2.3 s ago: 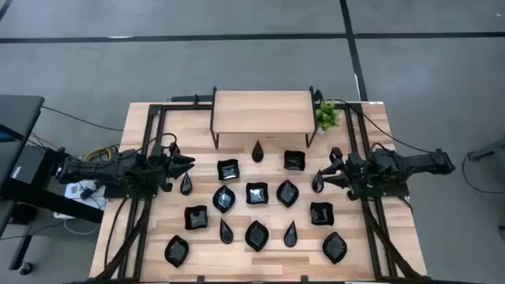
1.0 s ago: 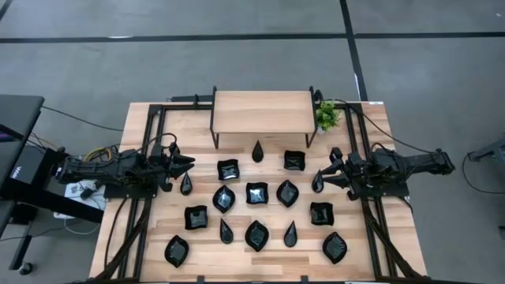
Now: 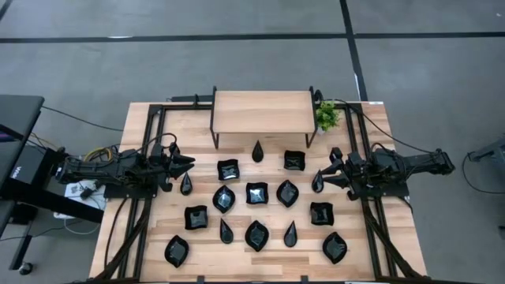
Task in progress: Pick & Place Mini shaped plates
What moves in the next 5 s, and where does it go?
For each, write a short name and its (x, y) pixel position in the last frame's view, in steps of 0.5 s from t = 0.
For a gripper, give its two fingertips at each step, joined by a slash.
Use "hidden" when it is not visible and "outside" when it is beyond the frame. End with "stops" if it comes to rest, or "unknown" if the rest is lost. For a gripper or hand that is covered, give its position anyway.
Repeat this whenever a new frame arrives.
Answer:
robot's right gripper: (321, 179)/(319, 174) (320, 176)/(318, 171) (337, 160)/(333, 155) (339, 171)/(342, 168) (331, 177)/(336, 176) (327, 180)/(332, 179) (321, 182)/(326, 181) (319, 180)/(324, 179) stops

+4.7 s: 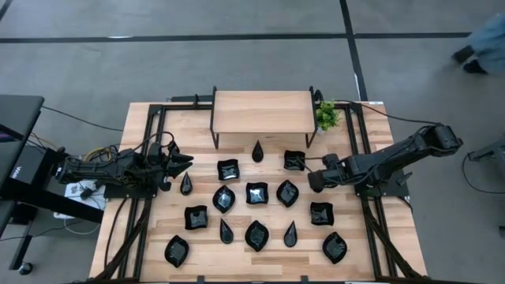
black teardrop plate: (318, 181) (318, 181) (318, 181) (317, 181) (317, 181) (318, 181) (318, 180) (312, 168) (303, 130) (292, 101) (293, 106)
robot's right gripper: (319, 179)/(324, 178) (317, 179)/(323, 178) (318, 180)/(323, 179) (321, 179)/(326, 178) (321, 179)/(324, 179) (322, 179)/(322, 179) (321, 178)/(322, 178) (312, 167)/(313, 167) (306, 120)/(307, 120) (293, 96)/(293, 95) (294, 102)/(294, 102)

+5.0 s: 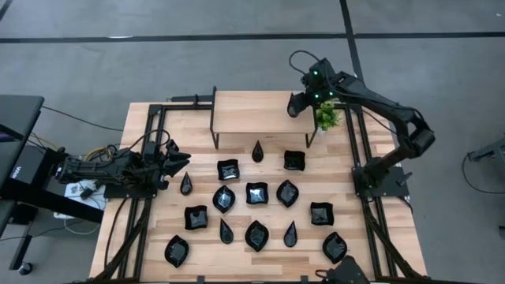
robot's right gripper: (294, 102)/(294, 102) (298, 104)/(298, 104) (297, 106)/(298, 106) (297, 105)/(300, 104) (288, 111)/(290, 110) (280, 110)/(281, 108) (283, 105)/(284, 103) (287, 104)/(288, 101) (288, 102)/(290, 100) (290, 102)/(292, 100) (279, 123)/(280, 120)

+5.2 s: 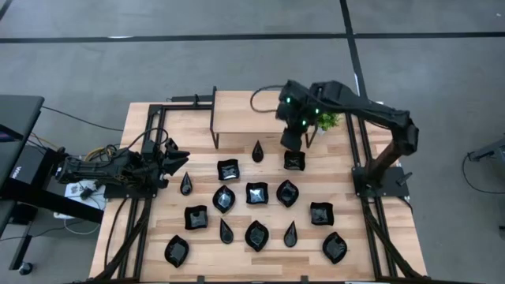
robot's right gripper: (281, 144)/(282, 142) (300, 194)/(300, 191) (301, 226)/(302, 223) (296, 230)/(298, 228) (293, 229)/(295, 227) (295, 226)/(298, 224) (294, 230)/(299, 226) (295, 232)/(301, 229) stops

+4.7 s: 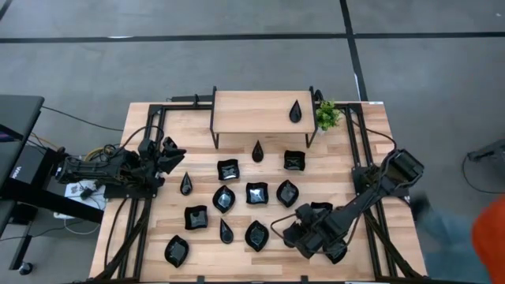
black teardrop plate: (290, 235) (290, 235) (290, 235) (291, 235) (288, 229) (285, 211) (281, 171) (282, 138) (289, 117) (294, 104) (297, 105)
robot's right gripper: (293, 232)/(298, 230) (293, 232)/(297, 231) (294, 231)/(295, 231) (294, 231)/(294, 231) (291, 230)/(291, 230) (288, 200)/(288, 200) (285, 161)/(285, 161) (284, 130)/(284, 130) (296, 103)/(296, 103) (296, 95)/(296, 95) (300, 98)/(300, 98)

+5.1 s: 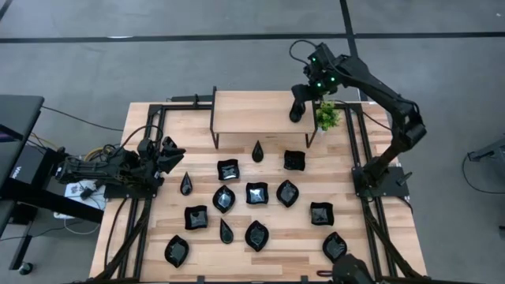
robot's left gripper: (186, 151)/(184, 156) (186, 151)/(184, 156) (186, 151)/(184, 156) (186, 151)/(184, 156) (186, 151)/(184, 156) (186, 151)/(184, 156) (186, 151)/(184, 156) (186, 151)/(184, 156) (186, 151)/(184, 156) (188, 161)/(185, 165) (196, 173)/(196, 177)
robot's right gripper: (300, 98)/(300, 98) (298, 104)/(298, 104) (298, 103)/(298, 103) (298, 104)/(298, 104) (298, 104)/(298, 104) (297, 104)/(299, 104) (299, 101)/(302, 101) (311, 116)/(313, 114) (302, 148)/(303, 146) (299, 164)/(299, 162) (305, 166)/(304, 163)

